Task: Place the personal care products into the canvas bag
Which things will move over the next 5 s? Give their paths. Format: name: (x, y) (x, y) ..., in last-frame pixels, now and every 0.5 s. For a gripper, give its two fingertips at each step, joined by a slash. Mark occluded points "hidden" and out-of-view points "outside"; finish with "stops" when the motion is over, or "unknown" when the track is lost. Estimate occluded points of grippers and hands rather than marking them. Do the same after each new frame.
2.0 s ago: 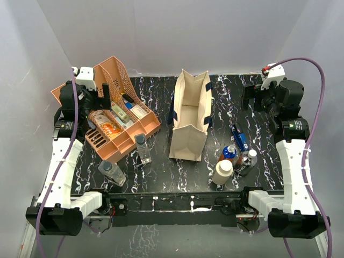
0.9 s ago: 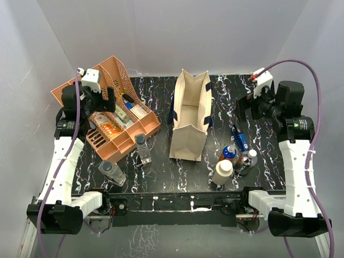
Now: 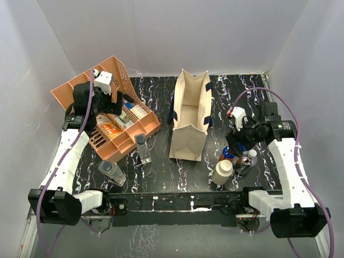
orange bottle with blue top: (227, 155) (228, 155) (229, 155) (229, 154) (230, 154) (230, 155) (231, 155) (232, 154) (232, 142) (230, 114) (219, 84)
robot's left gripper: (103, 96)/(123, 102) (103, 96)/(123, 103) (104, 96)/(123, 103) (105, 97)/(124, 105) (121, 97)/(138, 109) (124, 97)/(141, 109) (124, 97)/(141, 110) (125, 98)/(141, 110) (132, 97)/(148, 111) (157, 102)/(166, 121) (178, 115)/(182, 135)
robot's right gripper: (228, 152)/(239, 140) (230, 150)/(234, 145) (232, 150)/(238, 144) (234, 149)/(237, 145) (236, 147)/(237, 145) (233, 151)/(240, 142) (234, 149)/(238, 144) (235, 148)/(237, 145) (235, 138)/(238, 135) (236, 96)/(239, 94) (219, 67)/(222, 64)

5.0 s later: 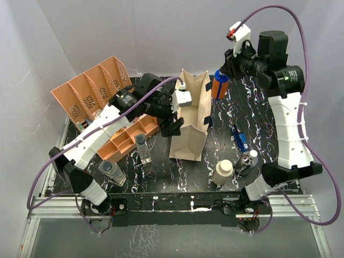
orange bottle with blue top: (220, 84) (202, 88) (193, 95) (190, 100) (188, 103) (192, 103) (193, 104) (194, 103) (196, 102) stops
robot's left gripper: (177, 114)/(181, 134) (184, 120)/(186, 138) (188, 128)/(188, 134) (187, 133)/(187, 134) (185, 136)/(185, 137) (184, 138)/(184, 139) (183, 140)/(183, 141) (183, 140)/(183, 141) (184, 137)/(183, 140) (184, 130)/(184, 139) (184, 128)/(184, 139)
robot's right gripper: (221, 68)/(224, 65) (199, 71)/(202, 68) (194, 84)/(196, 82) (192, 89)/(194, 87) (189, 93)/(191, 91) (191, 92)/(192, 90) (193, 94)/(195, 92) (193, 94)/(197, 90) (191, 95)/(198, 85) (207, 95)/(219, 81) (242, 132)/(257, 123)

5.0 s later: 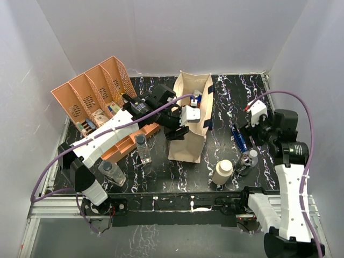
silver bottle with white cap: (246, 162) (246, 162) (245, 162) (243, 154) (241, 135) (237, 107) (217, 92) (202, 91) (192, 99) (191, 108) hidden
robot's left gripper: (184, 129)/(184, 139) (184, 130)/(184, 140) (183, 130)/(184, 141) (183, 130)/(184, 141) (184, 131)/(184, 141) (184, 130)/(184, 142) (184, 131)/(184, 141) (185, 135)/(185, 141) (185, 136)/(185, 141) (185, 138)/(185, 139) (185, 139)/(185, 140)
robot's right gripper: (243, 136)/(259, 127) (244, 158)/(259, 150) (247, 159)/(256, 154) (246, 155)/(252, 152) (245, 127)/(251, 124) (235, 93)/(242, 89) (213, 76)/(219, 71) (200, 77)/(205, 72) (189, 87)/(194, 83) (189, 96)/(190, 95) (188, 93)/(189, 92)

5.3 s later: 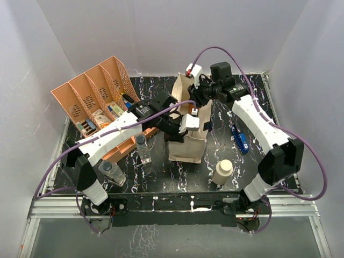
beige canvas bag: (190, 118) (191, 119) (192, 120) (191, 118) (192, 118) (192, 118) stops
robot's left gripper: (184, 142)/(184, 143) (183, 157)/(182, 158) (184, 155)/(184, 157) (188, 133)/(187, 150) (154, 111)/(158, 130) (146, 105)/(153, 124) stops
robot's right gripper: (188, 102)/(191, 97) (187, 127)/(192, 119) (188, 128)/(195, 117) (188, 124)/(198, 113) (180, 129)/(192, 120) (180, 137)/(195, 129) (180, 143)/(195, 135) (180, 146)/(194, 138) (185, 141)/(196, 136) (192, 125)/(193, 124) (192, 117)/(194, 116)

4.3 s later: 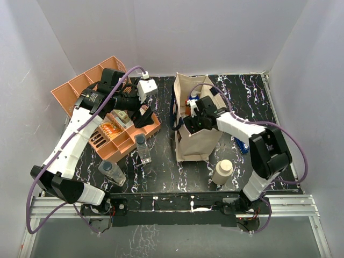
silver bottle with white cap: hidden hidden (188, 126) (189, 126) hidden hidden hidden (195, 118) (196, 112) (196, 103) (198, 95)
robot's right gripper: (189, 137)/(198, 132) (193, 118)/(194, 117) (187, 118)/(198, 111) (184, 128)/(198, 120) (183, 136)/(196, 128) (184, 135)/(195, 128) (186, 135)/(197, 128) (186, 126)/(198, 119) (187, 119)/(200, 112) (188, 109)/(202, 102) (192, 107)/(205, 100)

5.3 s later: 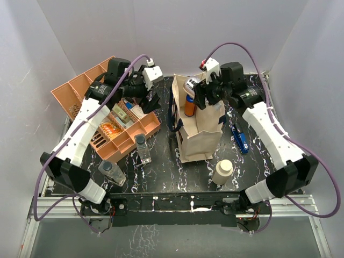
silver bottle with white cap: (199, 91) (190, 102) (182, 113) (180, 116) (180, 115) (181, 113) (182, 111) (181, 111) (177, 112) (175, 110) (175, 103)
robot's left gripper: (153, 88)/(162, 107) (163, 83)/(166, 106) (164, 97)/(162, 121) (167, 102)/(163, 125) (170, 104)/(166, 126) (171, 106)/(167, 124) (172, 106)/(170, 124) (175, 109)/(175, 124) (169, 112)/(171, 124) (171, 105)/(175, 115) (170, 99)/(174, 105)
robot's right gripper: (194, 101)/(207, 92) (189, 116)/(196, 103) (178, 125)/(182, 112) (174, 126)/(178, 114) (172, 126)/(175, 114) (171, 124)/(174, 113) (174, 123)/(177, 113) (180, 120)/(184, 109) (182, 116)/(188, 104) (186, 119)/(194, 105) (190, 123)/(198, 108)

